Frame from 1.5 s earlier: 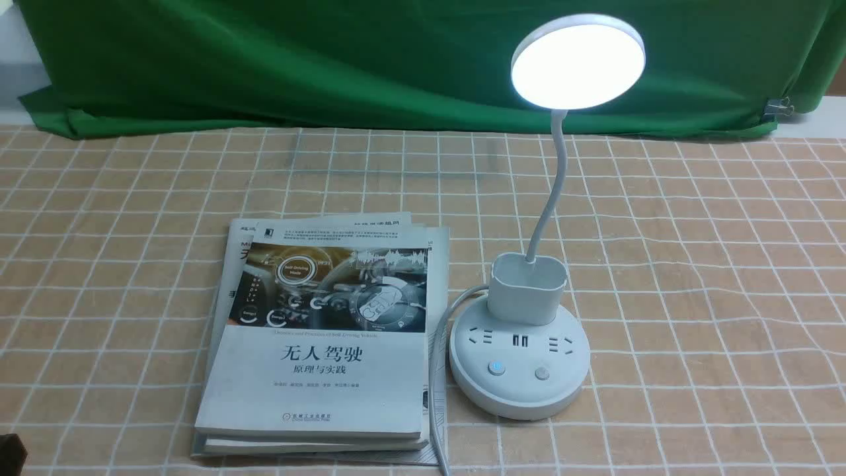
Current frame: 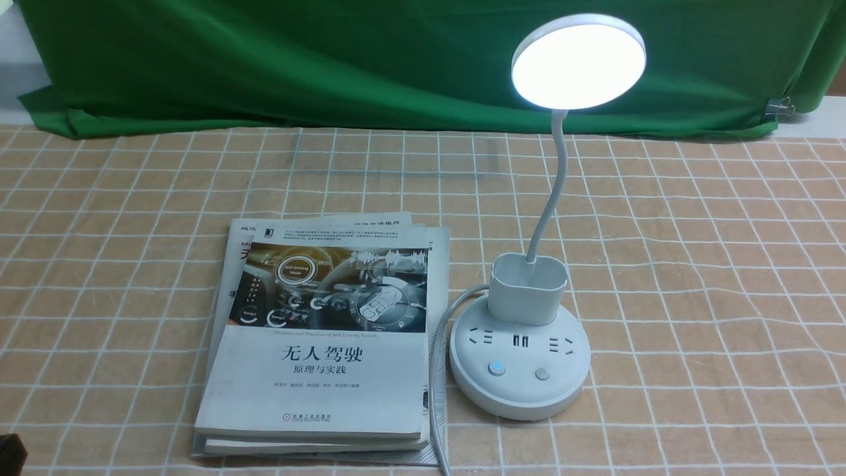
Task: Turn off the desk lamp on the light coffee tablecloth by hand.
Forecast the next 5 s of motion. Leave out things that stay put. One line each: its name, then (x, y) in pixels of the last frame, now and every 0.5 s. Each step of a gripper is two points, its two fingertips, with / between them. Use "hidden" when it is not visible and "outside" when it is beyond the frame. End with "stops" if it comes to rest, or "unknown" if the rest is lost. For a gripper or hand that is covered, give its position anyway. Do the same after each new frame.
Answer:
robot's right gripper: outside outside (731, 375)/(735, 374) (572, 373)/(576, 371) (544, 354)/(548, 352) (540, 365)/(544, 364) (543, 345)/(547, 344) (540, 364)/(543, 363) (546, 333)/(550, 332) (638, 345)/(644, 343) (676, 288)/(682, 285)

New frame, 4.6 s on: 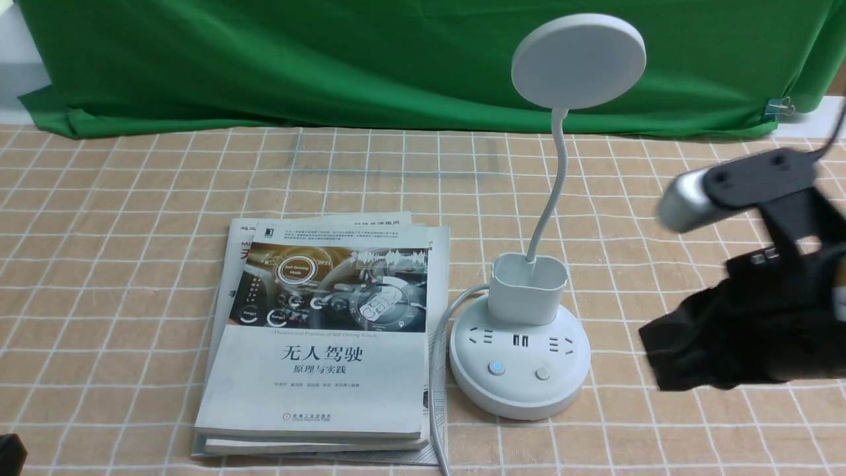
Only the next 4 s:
robot's right gripper: (654, 340)/(661, 337) (702, 291)/(706, 289) outside outside outside outside outside stops

